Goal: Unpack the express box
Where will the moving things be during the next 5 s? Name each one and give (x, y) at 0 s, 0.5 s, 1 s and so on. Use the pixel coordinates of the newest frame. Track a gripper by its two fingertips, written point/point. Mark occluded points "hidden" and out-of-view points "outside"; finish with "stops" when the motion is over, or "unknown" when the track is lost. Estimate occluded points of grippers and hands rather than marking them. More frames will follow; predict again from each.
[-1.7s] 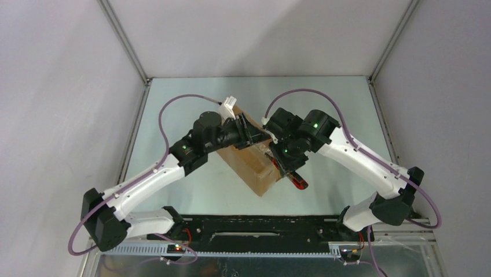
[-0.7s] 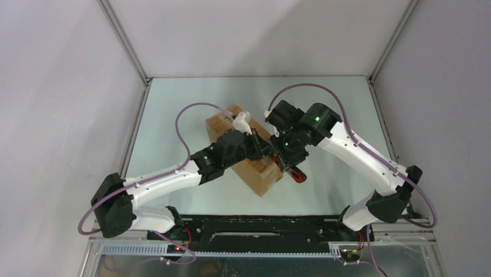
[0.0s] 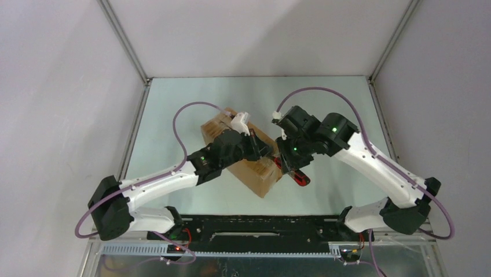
brown cardboard box: (242, 152) (233, 149) (229, 148) stops
red and black utility knife: (290, 170) (293, 156) (290, 150) (284, 149) (281, 147) (280, 143) (277, 135) (275, 137) (275, 138) (279, 140) (279, 147)
robot's left gripper: (271, 148)/(271, 148) (260, 144)/(263, 144) (258, 131)/(266, 131) (266, 130)/(268, 129) (270, 131)/(270, 131) (265, 128)/(265, 128) (261, 121)/(261, 121) (260, 123)/(260, 123) (260, 125)/(260, 125) (234, 144)/(246, 141) (219, 125)/(225, 124)
robot's right gripper: (285, 171)/(289, 169) (294, 162)/(298, 161) (276, 144)/(279, 144) (270, 145)/(272, 145) (268, 144)/(270, 144) (268, 141)/(275, 144) (270, 145)/(273, 147) (273, 142)/(274, 143) (272, 146)/(273, 147) (285, 151)/(288, 151) (279, 156)/(283, 154)

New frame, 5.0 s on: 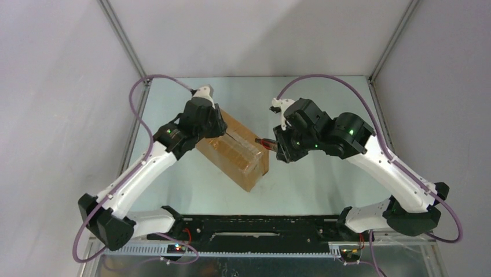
red and black utility knife: (278, 148) (273, 151) (268, 154) (269, 155) (270, 157) (272, 155) (270, 157) (270, 159) (269, 159) (267, 157) (265, 155)
robot's left gripper: (221, 126)/(226, 126) (227, 135)/(231, 134) (228, 136)/(232, 135) (232, 137)/(236, 137) (235, 137)/(239, 136) (236, 136)/(240, 136) (236, 137)/(240, 136) (246, 140)/(249, 140) (253, 147)/(253, 147) (249, 146)/(250, 146) (246, 145)/(246, 145)
robot's right gripper: (279, 156)/(283, 154) (268, 159)/(271, 156) (272, 161)/(275, 158) (271, 163)/(275, 160) (275, 164)/(278, 160) (275, 164)/(279, 161) (274, 166)/(278, 163) (276, 168)/(279, 165) (275, 168)/(278, 165) (270, 162)/(273, 159) (267, 157)/(271, 154)

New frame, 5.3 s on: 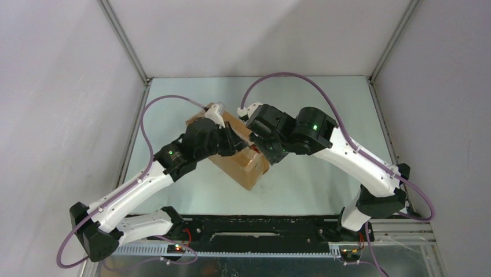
red and black utility knife: (265, 153) (265, 153) (267, 155) (268, 157) (270, 159) (272, 161) (275, 160) (274, 160) (273, 158) (267, 140) (267, 136)
robot's left gripper: (247, 144)/(247, 144) (248, 145)/(248, 144) (249, 143)/(249, 143) (250, 144)/(250, 144) (255, 147)/(255, 147) (257, 144)/(257, 144) (256, 143)/(256, 143) (255, 143)/(255, 143) (255, 142)/(255, 142) (255, 143)/(255, 143) (258, 145)/(258, 145)
robot's right gripper: (268, 156)/(272, 152) (268, 156)/(271, 153) (270, 157)/(273, 154) (272, 160)/(275, 157) (275, 164)/(278, 161) (281, 168)/(285, 165) (283, 170)/(286, 167) (280, 169)/(284, 166) (276, 170)/(280, 168) (268, 142)/(271, 141) (266, 138)/(270, 137)

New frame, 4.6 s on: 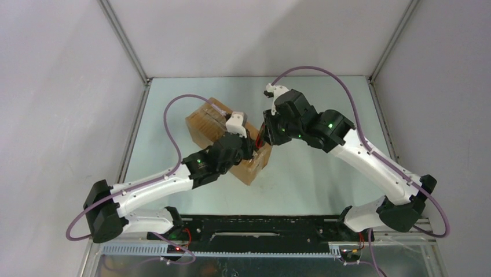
brown cardboard box: (229, 140) (229, 140) (229, 140) (230, 143) (232, 147) (232, 150) (230, 150) stops
red and black utility knife: (264, 132) (268, 137) (273, 144) (279, 147) (285, 145) (291, 140) (300, 134) (292, 141) (286, 147) (284, 147) (286, 134)
robot's left gripper: (256, 144)/(256, 144) (257, 144)/(257, 144) (252, 140)/(252, 140) (255, 142)/(255, 142) (257, 142)/(257, 142) (258, 144)/(258, 144) (254, 140)/(257, 141) (244, 134)/(255, 143) (260, 144)/(264, 156) (270, 154)/(271, 157) (278, 146)/(278, 146)
robot's right gripper: (265, 137)/(269, 136) (266, 140)/(269, 138) (271, 156)/(275, 155) (279, 159)/(283, 157) (287, 153)/(290, 152) (297, 144)/(300, 144) (302, 143)/(305, 142) (297, 150)/(299, 149) (286, 161)/(287, 159) (283, 157)/(284, 156) (280, 145)/(287, 141)

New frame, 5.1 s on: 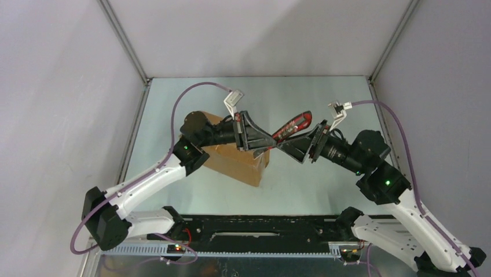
brown cardboard box: (228, 148) (228, 148) (228, 148) (228, 148) (228, 148) (228, 148) (231, 148) (236, 149) (235, 149) (234, 147) (238, 151)
red and black utility knife: (286, 132) (286, 126) (285, 120) (288, 119) (293, 116) (285, 110) (273, 121) (264, 143) (271, 103) (266, 78) (280, 106)
robot's left gripper: (278, 142)/(278, 142) (278, 132)/(278, 132) (280, 132)/(280, 132) (280, 132)/(280, 132) (249, 130)/(254, 128) (178, 153)/(197, 139) (187, 152)/(204, 139) (216, 122)/(235, 115) (199, 155)/(219, 148) (211, 187)/(227, 183) (189, 175)/(206, 167)
robot's right gripper: (279, 143)/(286, 139) (282, 114)/(286, 113) (276, 112)/(278, 111) (271, 115)/(273, 114) (283, 109)/(285, 109) (276, 106)/(280, 105) (257, 115)/(261, 113) (254, 141)/(257, 139) (282, 94)/(286, 93) (255, 69)/(258, 68) (271, 101)/(275, 99)

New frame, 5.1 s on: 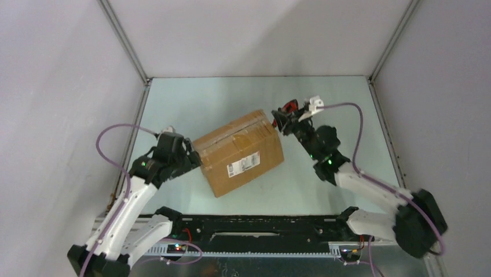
brown cardboard box: (239, 152) (245, 144) (257, 142) (266, 141) stops
red and black utility knife: (285, 113) (286, 148) (293, 146) (299, 137) (299, 121) (291, 119) (293, 121) (295, 122) (295, 125) (294, 129) (295, 130)
robot's left gripper: (184, 170)/(201, 162) (186, 139)/(203, 132) (198, 130)/(214, 122) (218, 124)/(235, 118) (258, 118)/(266, 122) (281, 130)/(282, 139) (291, 141)/(290, 144) (291, 143)/(291, 143) (290, 145)/(290, 145) (285, 148)/(285, 148) (277, 147)/(277, 147)
robot's right gripper: (273, 110)/(277, 108) (274, 144)/(279, 142) (288, 141)/(293, 140) (284, 140)/(288, 138) (283, 111)/(286, 109) (273, 113)/(275, 111) (277, 116)/(279, 114) (279, 115)/(282, 114) (279, 119)/(281, 117) (279, 125)/(281, 123) (278, 130)/(280, 129)

